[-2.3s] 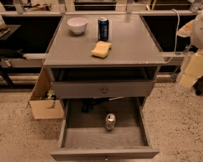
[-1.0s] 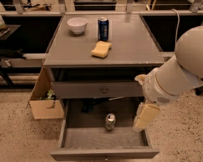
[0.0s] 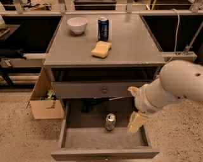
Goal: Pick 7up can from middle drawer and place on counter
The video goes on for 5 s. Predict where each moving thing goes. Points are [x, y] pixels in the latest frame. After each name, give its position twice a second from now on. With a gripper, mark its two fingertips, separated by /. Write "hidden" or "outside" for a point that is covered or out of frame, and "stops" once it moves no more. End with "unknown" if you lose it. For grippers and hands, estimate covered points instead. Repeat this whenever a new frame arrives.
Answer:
silver 7up can: [110, 122] [110, 122] [110, 122] [110, 122] [110, 122] [110, 122] [110, 122] [111, 122] [117, 117] [124, 110] [128, 107]
robot gripper with yellow fingers: [129, 133]/[128, 89] [124, 133]/[124, 95] [117, 135]/[120, 103] [116, 134]/[119, 104] [114, 134]/[117, 106] [111, 135]/[115, 107] [107, 133]/[110, 110] [107, 128]/[110, 113] [113, 121]/[115, 108] [120, 113]/[122, 101] [124, 110]/[125, 97]

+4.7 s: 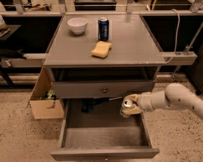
silver 7up can: [127, 108] [128, 106] [135, 99] [142, 90] [144, 83] [150, 57] [151, 38] [144, 40] [137, 41] [136, 44] [136, 43]
robot gripper with yellow fingers: [122, 111]/[124, 98] [124, 110]/[126, 97] [131, 104]/[132, 89] [138, 96]/[139, 79] [140, 90]/[142, 72] [144, 63]/[147, 44] [145, 42]/[149, 25] [138, 42]/[143, 27] [132, 41]/[137, 29] [131, 43]/[136, 31] [131, 45]/[135, 30]

